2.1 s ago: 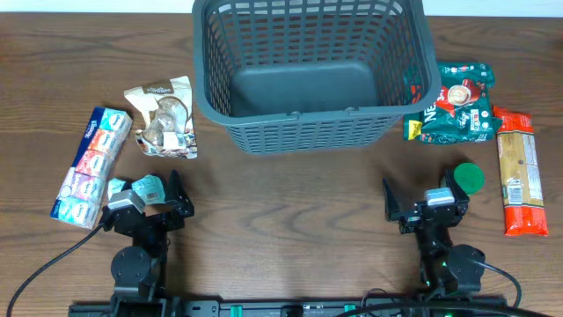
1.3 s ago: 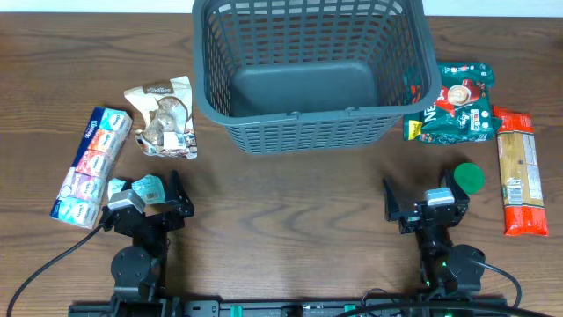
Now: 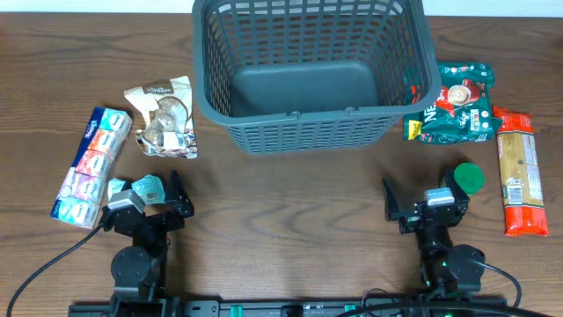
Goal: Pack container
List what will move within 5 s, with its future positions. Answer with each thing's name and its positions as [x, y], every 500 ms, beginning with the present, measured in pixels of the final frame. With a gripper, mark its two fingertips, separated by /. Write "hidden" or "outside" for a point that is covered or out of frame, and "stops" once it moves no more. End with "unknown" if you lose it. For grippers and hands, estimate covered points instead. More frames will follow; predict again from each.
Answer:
right gripper: [384, 179]/[447, 170] [384, 179]/[447, 170] [384, 179]/[447, 170] [384, 179]/[447, 170] [384, 179]/[447, 170] [384, 179]/[447, 170] [406, 171]/[473, 170] [453, 155]/[533, 170] [506, 80]/[561, 97] [537, 54]/[561, 64] [541, 61]/[561, 69]

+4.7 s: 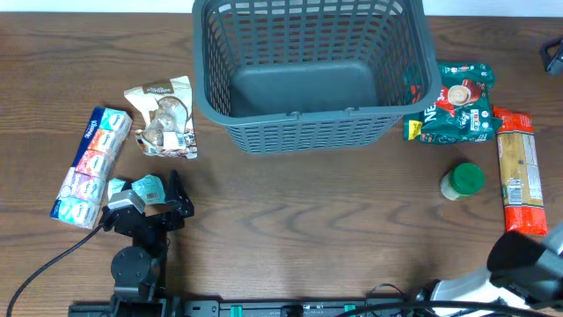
green Nescafe coffee bag: [449, 103] [449, 103] [449, 103] [449, 103] [449, 103] [449, 104] [448, 104] [457, 95] [504, 55] [518, 39] [421, 29]
right gripper: [545, 60]/[561, 69] [538, 63]/[561, 70] [494, 74]/[537, 77] [464, 86]/[511, 86] [451, 93]/[496, 94] [451, 98]/[485, 99] [452, 103]/[474, 104] [463, 100]/[475, 101] [515, 76]/[526, 78] [530, 75]/[541, 78] [437, 54]/[449, 56]

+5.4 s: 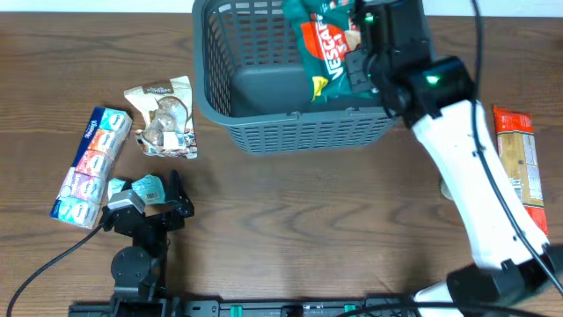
green Nescafe coffee bag: [336, 46] [350, 53] [362, 53] [360, 62] [341, 90] stops
right gripper: [350, 67]/[361, 67] [354, 70]/[364, 70] [365, 69]/[376, 69] [367, 68]/[387, 68] [371, 61]/[426, 62] [452, 42]/[508, 46] [520, 82]/[561, 99] [524, 120]/[561, 137] [515, 146]/[557, 158] [496, 161]/[540, 169] [494, 164]/[534, 171]

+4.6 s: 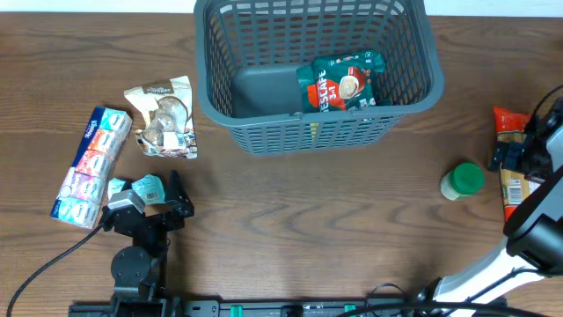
orange spaghetti packet: [520, 171] [519, 171] [519, 171] [518, 169] [521, 158] [543, 129] [508, 31] [392, 46] [322, 67] [319, 97] [313, 123]
right gripper: [492, 164]/[537, 171] [495, 164]/[534, 171] [498, 164]/[531, 172] [503, 164]/[528, 171] [512, 155]/[530, 162] [534, 125]/[553, 131] [493, 42]/[519, 44] [390, 59]/[409, 50] [323, 75]/[341, 59] [310, 91]/[335, 73] [298, 85]/[330, 67]

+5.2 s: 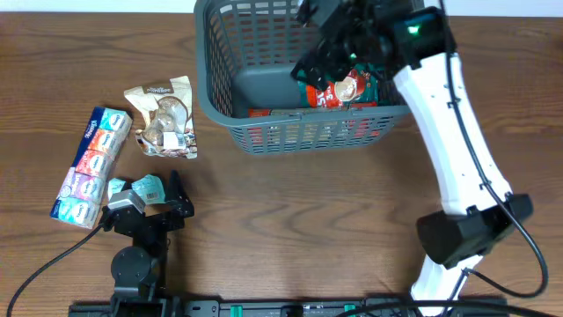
beige and brown food pouch: [164, 119] [164, 119] [164, 119] [164, 119] [164, 119] [164, 119] [164, 119] [164, 119] [169, 120] [172, 122] [158, 98]
left gripper: [126, 182]/[174, 171] [126, 182]/[174, 171] [123, 185]/[173, 173] [99, 173]/[163, 163] [101, 124]/[161, 117] [106, 109]/[159, 104] [128, 106]/[177, 102] [143, 112]/[186, 109] [158, 115]/[188, 114] [167, 117]/[178, 116] [153, 97]/[163, 96]
right gripper: [296, 75]/[327, 58] [405, 28]/[459, 30] [406, 37]/[459, 37] [430, 35]/[483, 35] [446, 34]/[497, 35] [449, 36]/[500, 37] stops

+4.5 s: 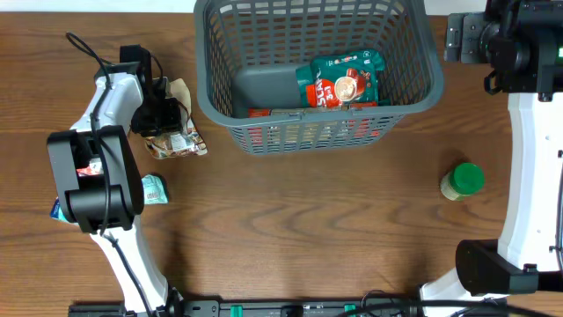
beige and brown food pouch: [172, 122] [158, 98] [145, 74] [160, 54] [219, 44] [278, 35] [298, 46] [308, 63] [295, 78] [289, 84] [289, 84]
left gripper: [167, 117]/[178, 116] [153, 97]/[163, 96] [138, 78]/[149, 76] [153, 59]/[165, 56] [213, 46]/[225, 42] [274, 33]/[285, 28] [275, 39]/[304, 37] [262, 48]/[312, 52] [240, 48]/[289, 54] [177, 58]/[227, 61] [97, 106]/[150, 97]
right gripper: [449, 39]/[500, 41] [449, 39]/[500, 41] [449, 39]/[500, 41] [449, 39]/[500, 41] [449, 39]/[500, 41] [449, 39]/[500, 41] [449, 39]/[500, 41] [449, 39]/[500, 41] [457, 40]/[508, 42] [515, 49]/[561, 62] outside

